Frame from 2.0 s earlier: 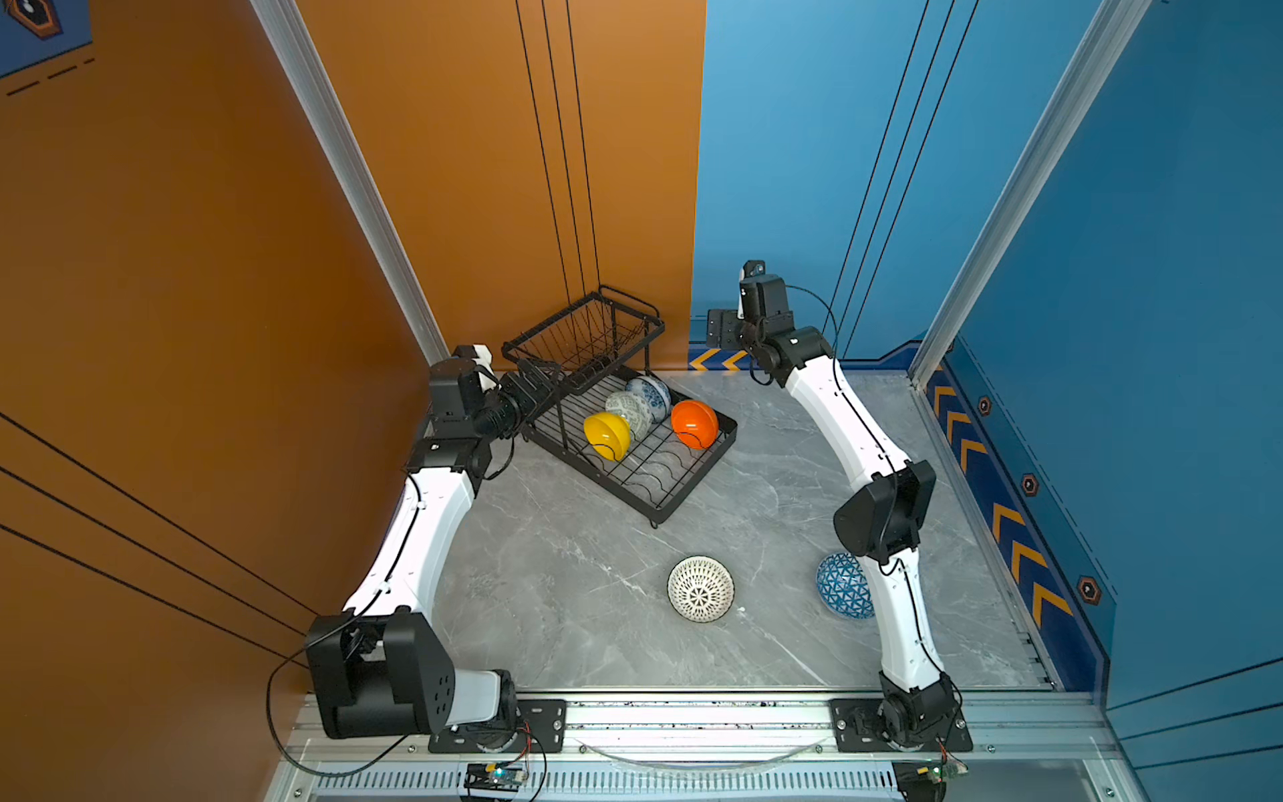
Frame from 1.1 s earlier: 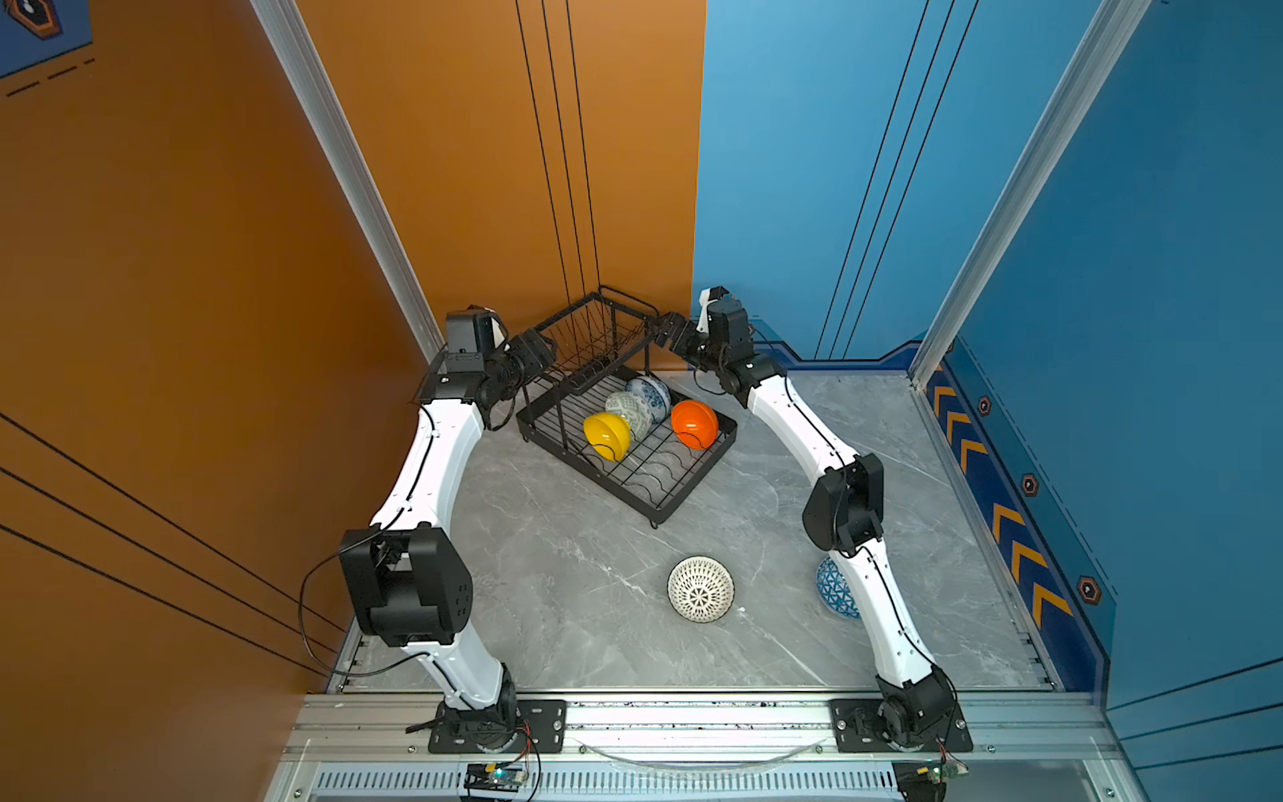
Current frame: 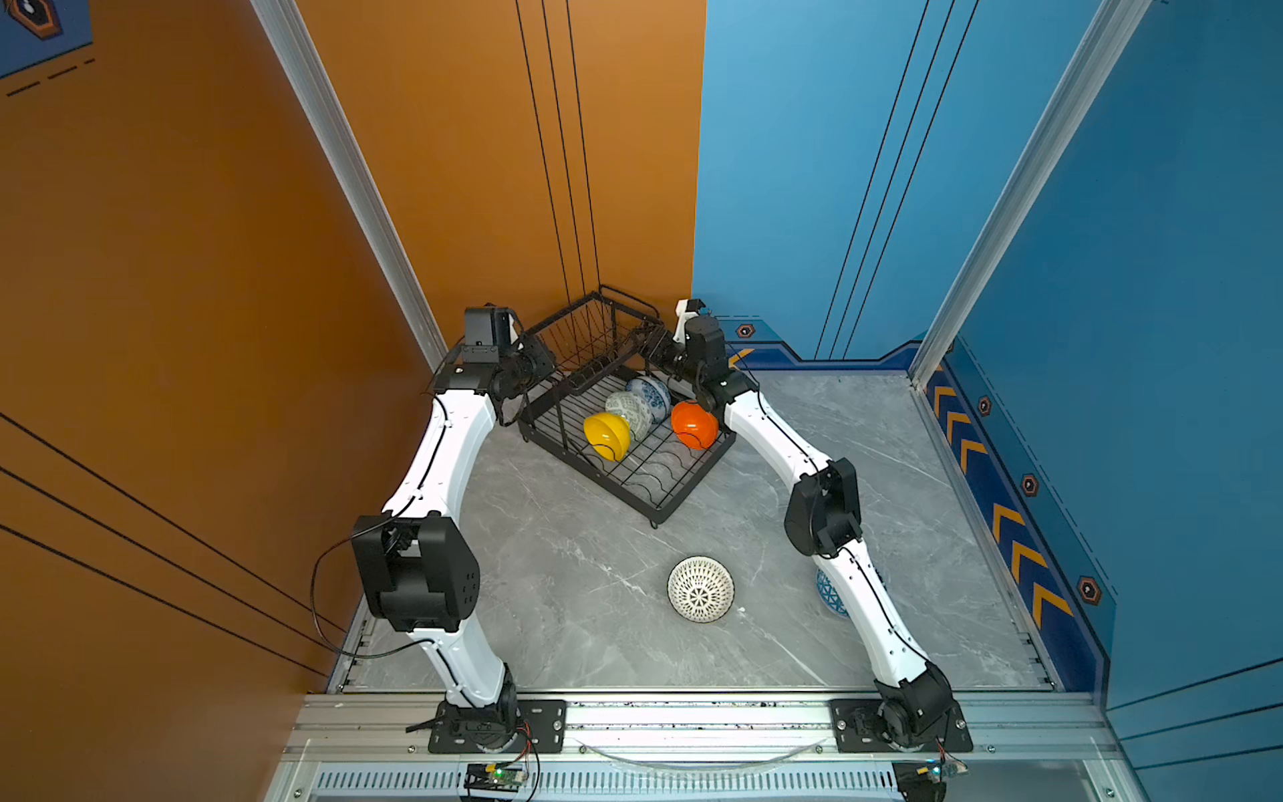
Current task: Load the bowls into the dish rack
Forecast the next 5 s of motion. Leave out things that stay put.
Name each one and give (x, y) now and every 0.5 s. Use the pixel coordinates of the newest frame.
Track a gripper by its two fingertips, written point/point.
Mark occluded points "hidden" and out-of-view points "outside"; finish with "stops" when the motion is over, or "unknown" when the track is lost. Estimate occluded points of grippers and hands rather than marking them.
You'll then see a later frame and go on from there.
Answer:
robot's left gripper: (545, 363)/(555, 356) (542, 366)/(551, 359) (533, 382)/(541, 376) (534, 400)/(542, 394) (532, 406)/(559, 388) (513, 398)/(558, 371) (554, 459)/(601, 442) (612, 536)/(655, 526) (626, 542)/(667, 530) stops
robot's right gripper: (631, 331)/(644, 342) (629, 333)/(636, 340) (623, 343)/(632, 349) (620, 360)/(630, 366) (616, 360)/(632, 367) (617, 347)/(654, 355) (706, 426)/(752, 424) (734, 534)/(778, 523) (704, 577)/(738, 562) (702, 578)/(724, 570) (711, 571)/(725, 567)

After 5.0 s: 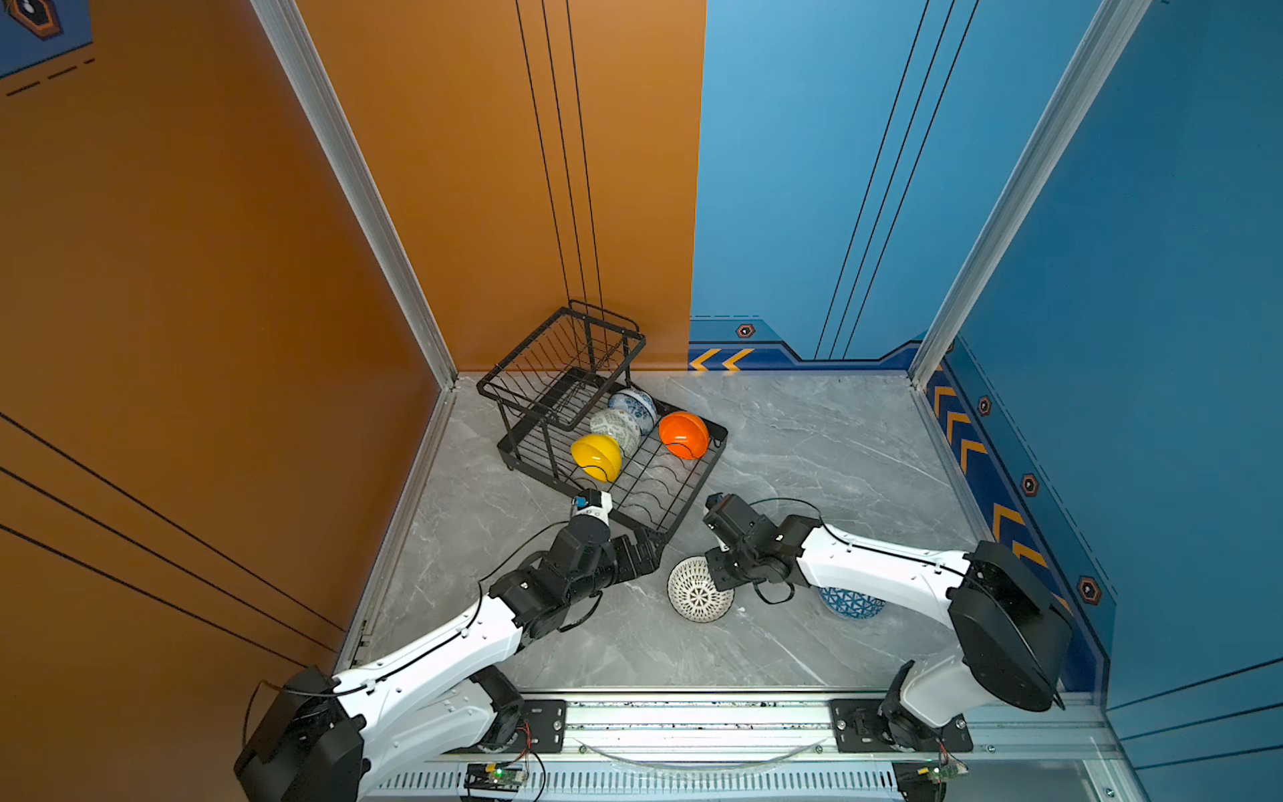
white lattice-patterned bowl: (700, 587) (698, 586) (697, 568) (714, 514) (684, 468) (673, 444) (676, 441) (672, 449) stops
robot's left gripper: (625, 551)/(665, 539) (624, 549)/(665, 536) (619, 543)/(658, 528) (609, 528)/(636, 503) (608, 515)/(621, 483) stops
robot's right gripper: (711, 571)/(725, 567) (714, 571)/(723, 568) (722, 564)/(725, 563) (749, 482)/(752, 480) (688, 435)/(689, 433) (672, 430)/(672, 428) (675, 425)/(676, 424) (671, 434)/(671, 432) (673, 441)/(674, 439) (680, 452)/(688, 437) (678, 435)/(704, 406)

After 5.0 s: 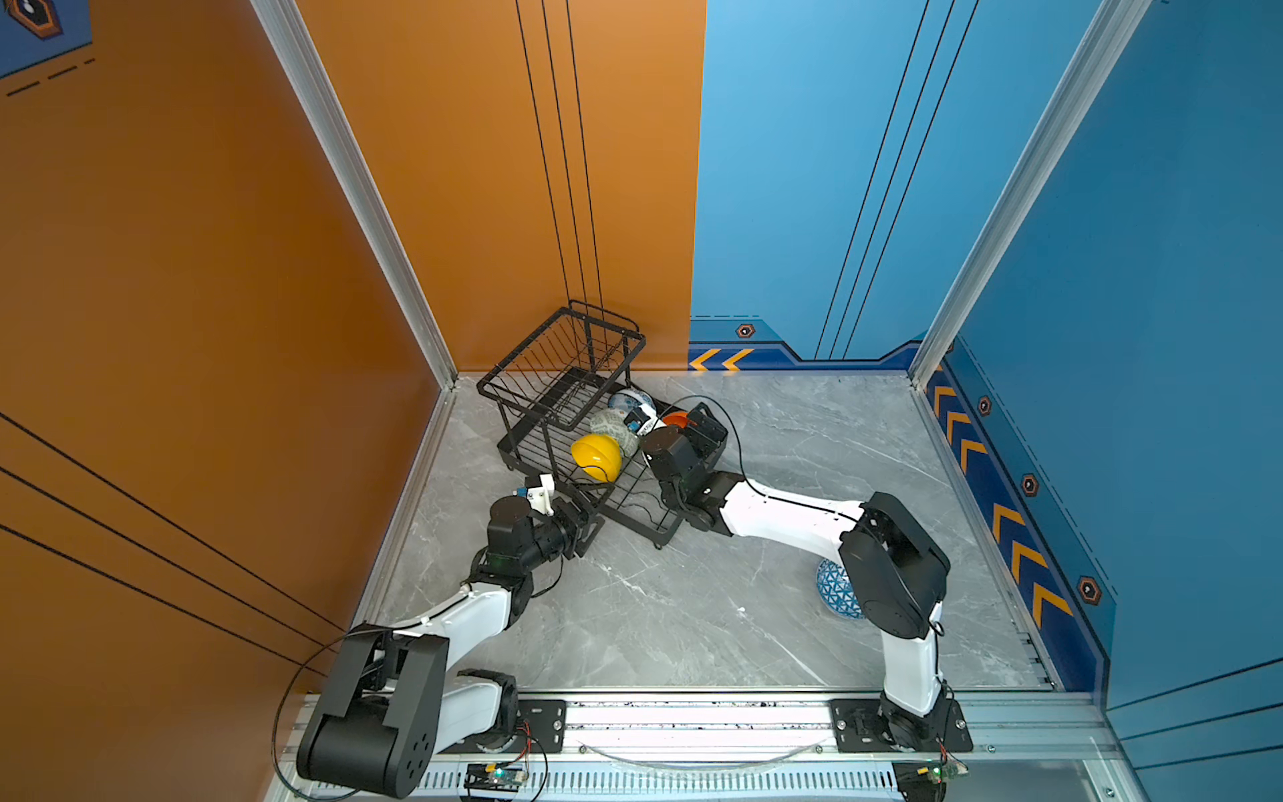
dark blue patterned bowl: (850, 585) (850, 585) (850, 585) (850, 585) (849, 583) (833, 565) (778, 521) (766, 513) stops
robot's left gripper: (604, 519)/(613, 487) (625, 505)/(653, 485) (679, 499)/(716, 489) (688, 502)/(726, 494) (685, 501)/(723, 492) (675, 496)/(713, 485) (640, 490)/(675, 476) (637, 506)/(671, 492) (648, 505)/(683, 496) (664, 514)/(699, 509) (662, 513)/(697, 507)
robot's right gripper: (678, 435)/(704, 406) (739, 430)/(792, 411) (812, 519)/(866, 526) (810, 562)/(843, 568) (807, 572)/(822, 573) (803, 552)/(807, 553) (750, 522)/(753, 522) (729, 517)/(755, 514) (758, 485)/(803, 487) (785, 514)/(816, 521) (784, 522)/(796, 525)

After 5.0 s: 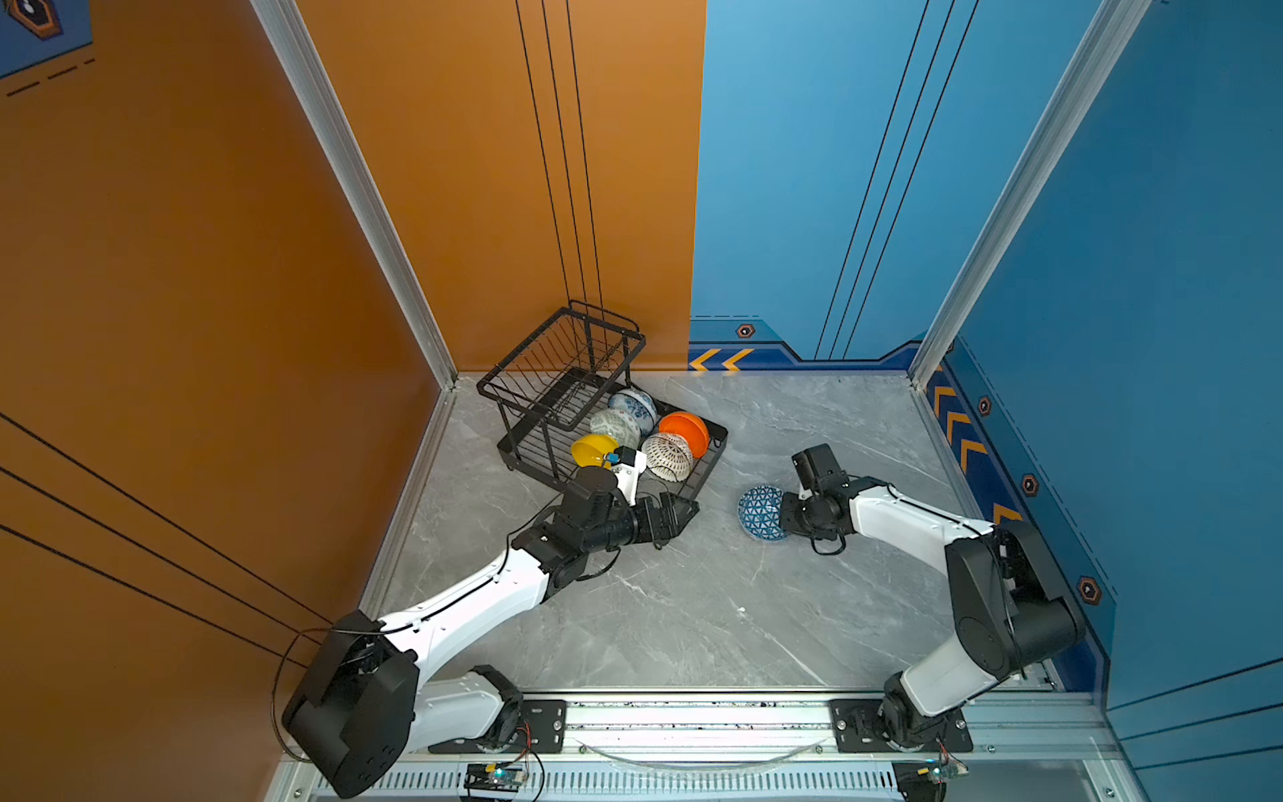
robot's left gripper: (662, 513)/(697, 507) (641, 502)/(675, 491) (595, 520)/(617, 493) (574, 526)/(586, 492) (578, 524)/(589, 489) (581, 515)/(591, 479) (586, 513)/(597, 477) stops
robot's right gripper: (784, 522)/(796, 525) (782, 503)/(785, 503) (727, 451)/(730, 450) (678, 445)/(679, 443) (668, 451)/(669, 449) (662, 447)/(663, 445) (664, 448)/(665, 446) (661, 459)/(662, 457) (666, 463)/(667, 461) (667, 479)/(676, 464) (661, 473)/(685, 444)

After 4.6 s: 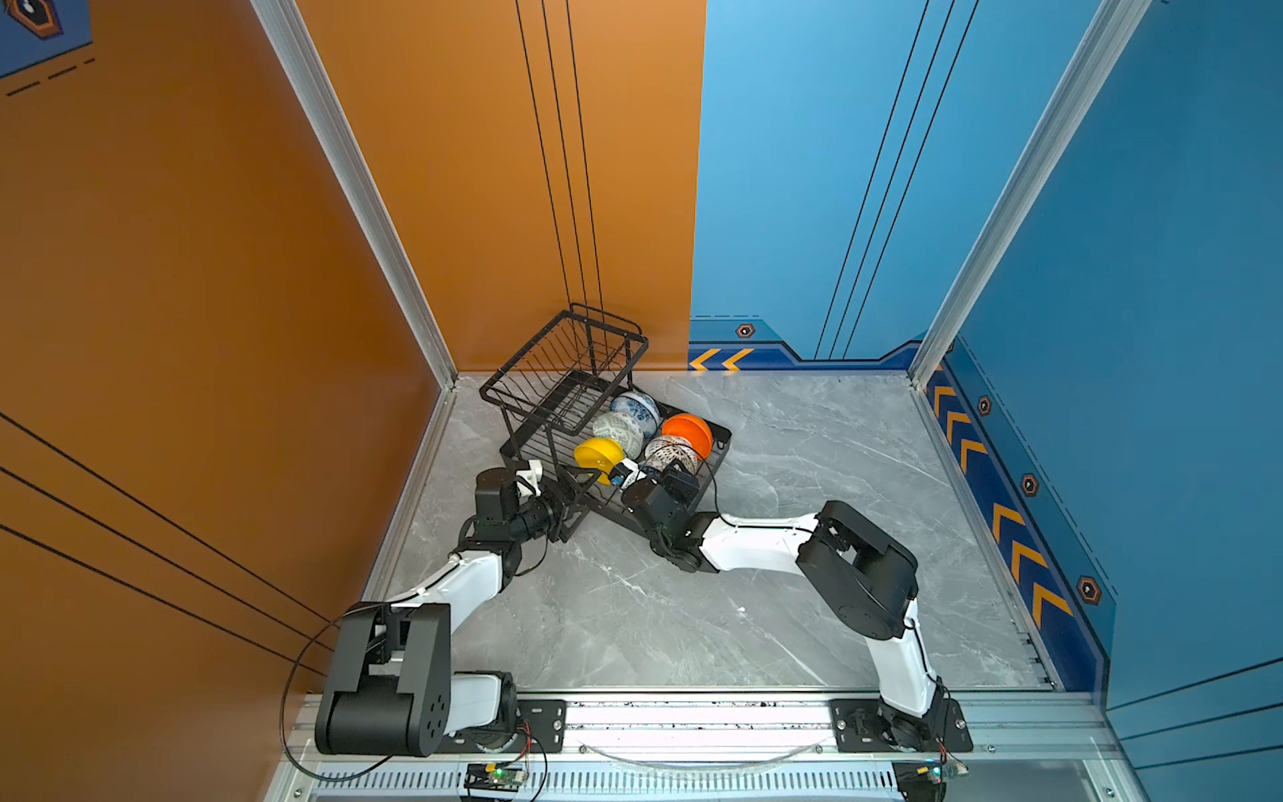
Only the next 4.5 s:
robot's left gripper: (589, 507)/(600, 473) (587, 507)/(599, 473) (547, 515)/(576, 485) (449, 528)/(493, 494) (445, 521)/(494, 497) (470, 499)/(519, 483) (487, 492)/(537, 484) stops
robot's right gripper: (666, 478)/(678, 461) (660, 472)/(689, 438) (722, 427)/(773, 406) (850, 443)/(905, 459) (869, 482)/(922, 499) (873, 476)/(925, 497) (849, 484)/(901, 497) stops

